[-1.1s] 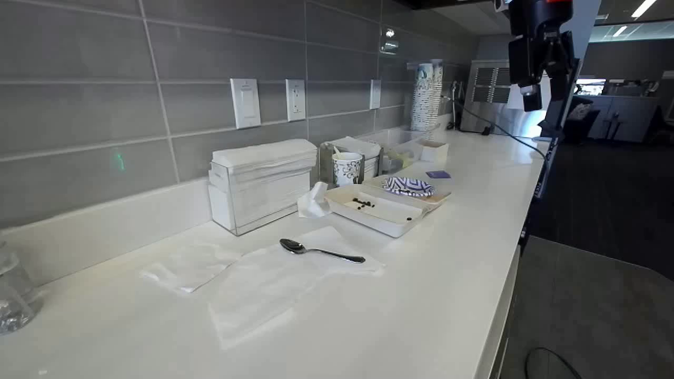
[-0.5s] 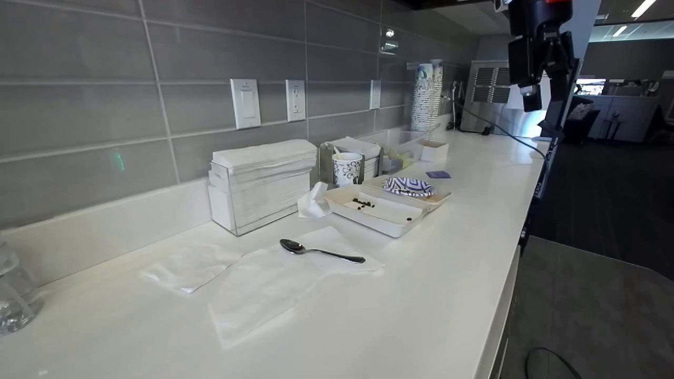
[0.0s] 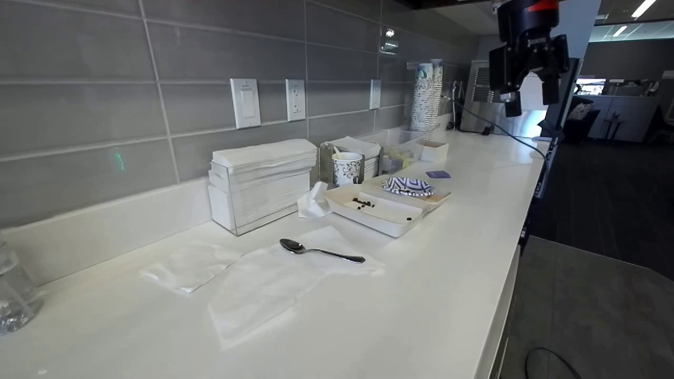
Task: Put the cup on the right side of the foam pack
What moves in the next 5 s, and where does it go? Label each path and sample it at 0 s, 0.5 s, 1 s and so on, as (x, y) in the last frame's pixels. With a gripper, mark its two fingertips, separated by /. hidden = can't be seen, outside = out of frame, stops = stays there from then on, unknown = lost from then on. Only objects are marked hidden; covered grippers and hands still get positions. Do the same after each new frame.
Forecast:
patterned paper cup: (348, 172) (348, 172) (348, 172) (348, 172) (348, 172) (348, 172) (347, 171) (345, 170) (343, 159) (354, 140) (391, 124)
gripper: (550, 105)/(515, 117) (474, 137)/(430, 144) (412, 148)/(375, 144) (394, 147)/(364, 139) (394, 149)/(365, 140) (383, 168)/(359, 157) (369, 168)/(353, 159) (359, 171)/(356, 169) (354, 155)/(353, 155) (361, 139)/(360, 138) (406, 113)/(405, 113)

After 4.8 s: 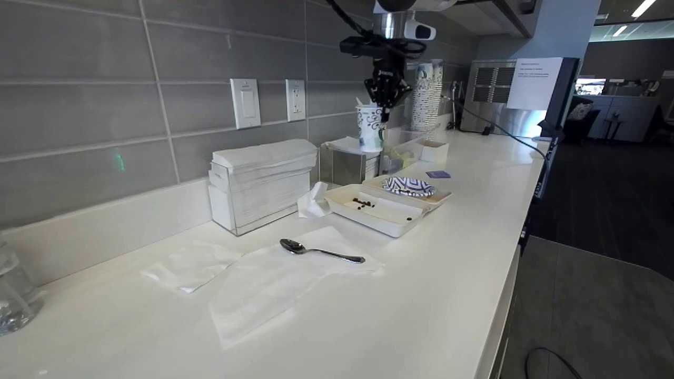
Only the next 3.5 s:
patterned paper cup: (370, 128) (418, 122) (442, 131) (444, 140) (438, 153) (426, 165) stops
gripper: (385, 122)/(384, 122) (436, 116)/(435, 116) (453, 123)/(452, 123) (459, 130)/(458, 129) (456, 149)/(455, 149) (438, 162)/(436, 161) (464, 144)/(445, 142) (489, 110)/(454, 111)

